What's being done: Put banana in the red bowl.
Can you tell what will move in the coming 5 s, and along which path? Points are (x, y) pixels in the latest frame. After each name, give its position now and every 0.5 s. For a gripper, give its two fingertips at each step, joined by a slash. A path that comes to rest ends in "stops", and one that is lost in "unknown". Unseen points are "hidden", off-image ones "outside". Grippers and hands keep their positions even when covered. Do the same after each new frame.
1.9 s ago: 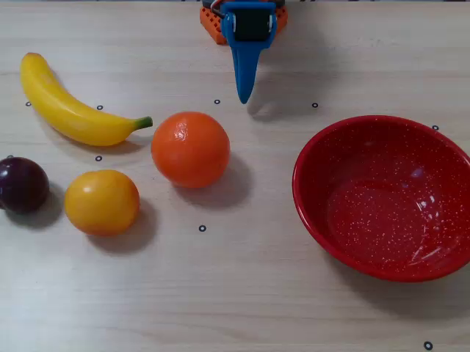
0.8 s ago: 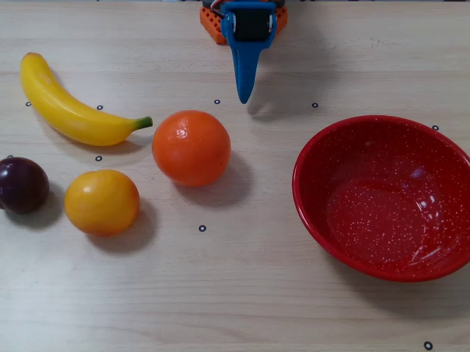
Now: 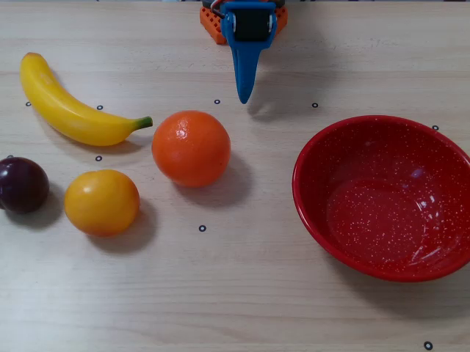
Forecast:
blue gripper: (244, 103)/(245, 100) (244, 103)/(245, 100) (220, 95)/(222, 92) (197, 87)/(199, 84) (147, 80)/(153, 76) (80, 74)/(92, 67) (68, 97)/(93, 70) (40, 118)/(76, 87) (50, 114)/(94, 72) (43, 127)/(86, 84) (36, 126)/(85, 88)

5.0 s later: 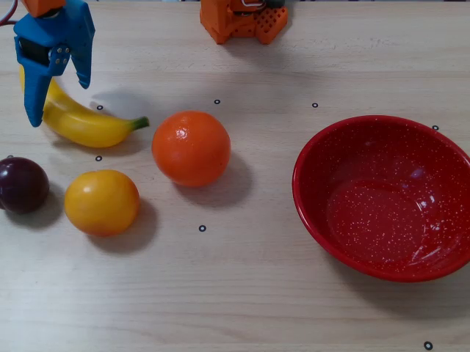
yellow banana: (73, 112) (78, 110) (79, 109) (83, 107) (86, 104) (88, 100) (82, 93) (68, 76) (106, 82) (145, 88) (248, 124)
blue gripper: (36, 126)/(85, 88) (42, 127)/(95, 92) (37, 131)/(91, 98) (46, 127)/(90, 98) (54, 124)/(90, 98) (60, 122)/(90, 98) (55, 117)/(84, 91) (40, 103)/(71, 76) (94, 116)/(113, 88) (147, 129)/(155, 100) (281, 158)/(261, 123)

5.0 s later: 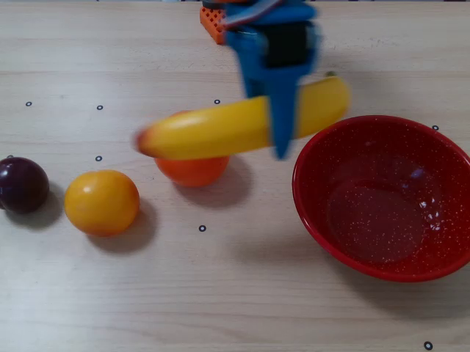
yellow banana: (248, 124) (330, 127) (367, 156) (379, 175) (401, 179) (417, 179) (415, 179) (414, 178) (413, 176) (413, 171) (412, 166)
blue gripper: (281, 158)/(261, 123) (378, 150)/(338, 120) (418, 169)/(371, 141) (428, 181)/(378, 156) (439, 196)/(372, 171) (425, 193)/(356, 170) (373, 163)/(330, 147) (321, 132)/(304, 125) (279, 106)/(278, 103) (255, 86)/(254, 83) (230, 66)/(231, 64)

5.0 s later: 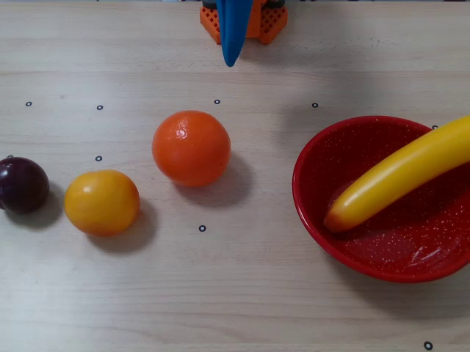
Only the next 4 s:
yellow banana: (412, 166) (412, 167) (413, 168) (413, 172) stops
blue gripper: (230, 66)/(231, 64) (235, 83)/(236, 80) (241, 99)/(241, 97) (243, 105)/(244, 103) stops

